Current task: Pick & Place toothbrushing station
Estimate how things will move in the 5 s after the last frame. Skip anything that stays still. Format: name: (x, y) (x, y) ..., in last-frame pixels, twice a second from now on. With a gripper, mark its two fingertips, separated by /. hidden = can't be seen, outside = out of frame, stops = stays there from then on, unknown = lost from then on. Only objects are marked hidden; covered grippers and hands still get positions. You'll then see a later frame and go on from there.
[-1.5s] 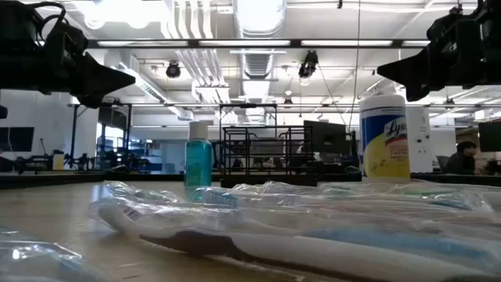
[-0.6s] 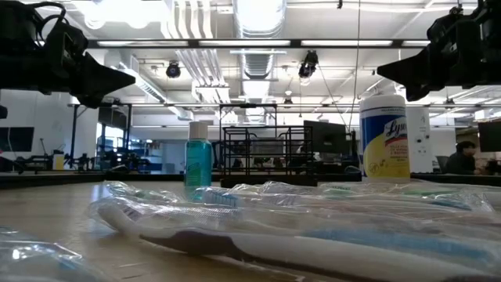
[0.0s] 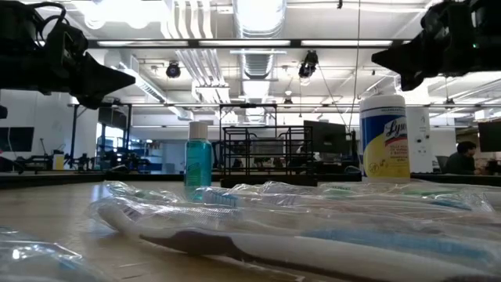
robot's right gripper: (369, 59)/(369, 59) (353, 21)/(353, 21) outside outside outside outside outside outside outside outside outside

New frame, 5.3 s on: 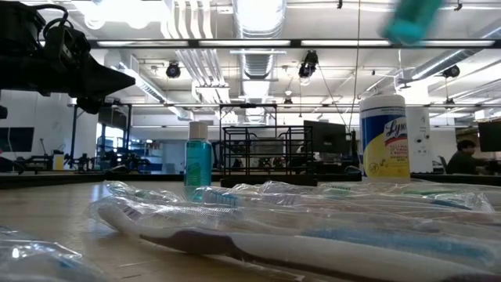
small blue mouthwash bottle: (416, 11) (384, 6) (363, 5) (376, 21) (353, 33) (305, 66) (270, 82) (263, 94) (265, 107) (271, 122) (276, 132)
robot's right gripper: outside outside outside (405, 8)/(399, 19) (368, 22)/(367, 28) (305, 44)/(305, 47) (268, 64)/(268, 68) (270, 76)/(270, 78) (273, 91)/(273, 93) (274, 103)/(273, 104) (282, 116)/(281, 117)

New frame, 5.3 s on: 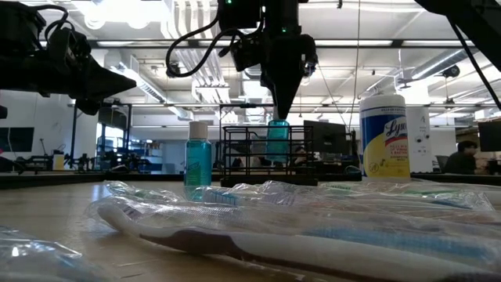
small blue mouthwash bottle: (278, 136) (268, 139) (263, 147) (261, 156) stops
robot's left gripper: (131, 89)/(131, 88) (131, 89)/(131, 88) (131, 89)/(131, 88) (131, 90)/(131, 89) (131, 90)/(131, 89) (131, 91)/(130, 91) (131, 92)/(131, 92) (131, 91)/(131, 91) (132, 59)/(132, 59) (169, 55)/(169, 55) (195, 67)/(187, 61)
robot's right gripper: (283, 117)/(281, 118) (273, 120)/(272, 121) (270, 133)/(269, 134) (267, 138)/(266, 139) (266, 121)/(265, 124) outside/(229, 5) outside outside (378, 9)/(378, 10) (378, 18)/(377, 18) (378, 18)/(377, 19)

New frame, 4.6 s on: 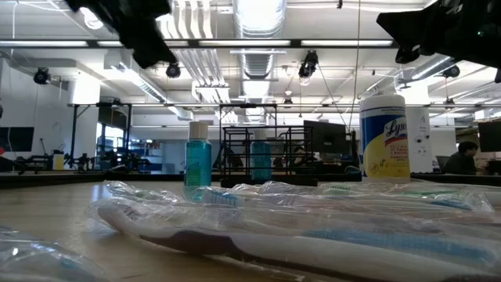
small blue mouthwash bottle: (198, 162) (198, 162) (198, 162) (198, 162) (198, 162) (195, 156) (178, 125) (161, 93) (155, 75) (177, 74) (234, 66)
robot's left gripper: (172, 65)/(171, 64) (197, 73)/(185, 65) (204, 101)/(186, 95) (207, 126)/(189, 123) (206, 137)/(189, 134) (202, 135)/(192, 133) (202, 77)/(191, 74) (154, 45)/(145, 40) (138, 68)/(130, 63) (168, 44)/(164, 39) (230, 56)/(229, 54)
robot's right gripper: (378, 17)/(377, 18) (377, 20)/(377, 21) (376, 23)/(375, 23) (376, 23)/(375, 23) (376, 23)/(375, 23) (376, 23)/(375, 23) (375, 25)/(375, 26) stops

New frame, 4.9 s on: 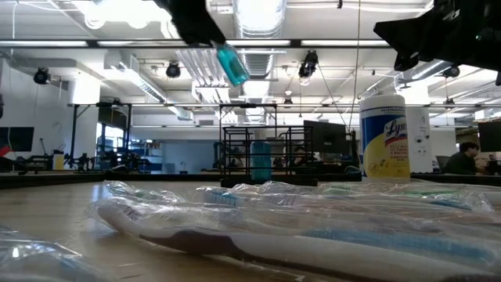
small blue mouthwash bottle: (230, 62) (247, 83) (264, 105) (272, 126) (275, 143) (278, 144) (281, 144) (283, 146) (281, 154) stops
robot's left gripper: (222, 48)/(221, 45) (258, 68)/(257, 65) (261, 88)/(260, 86) (266, 107)/(265, 106) (268, 127)/(267, 126) (272, 122)/(270, 122) (274, 115)/(271, 115) (275, 124)/(272, 124) (276, 124)/(272, 124) (247, 71)/(241, 65) (182, 43)/(182, 43)

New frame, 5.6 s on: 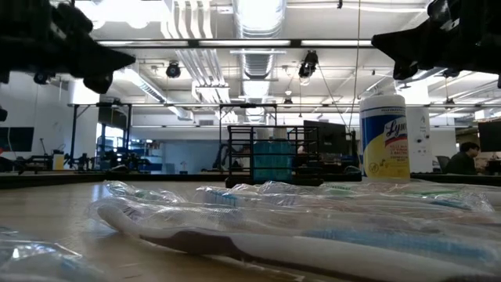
wrapped green toothbrush: (410, 191) (410, 191) (410, 191) (411, 191) (415, 191) (408, 175) (388, 106) (381, 46) (380, 41) (338, 38) (305, 64)
robot's left gripper: (131, 70)/(131, 70) (128, 84)/(128, 84) (128, 85)/(127, 85) (128, 86)/(127, 86) stops
robot's right gripper: (372, 39)/(371, 40) (361, 70)/(361, 70) (379, 126)/(378, 127) (379, 169)/(370, 176) (391, 208)/(382, 207) (376, 202)/(375, 202) (314, 54)/(314, 54) (366, 6)/(366, 7) (380, 11)/(379, 11) (332, 6)/(331, 6) (298, 54)/(298, 54)

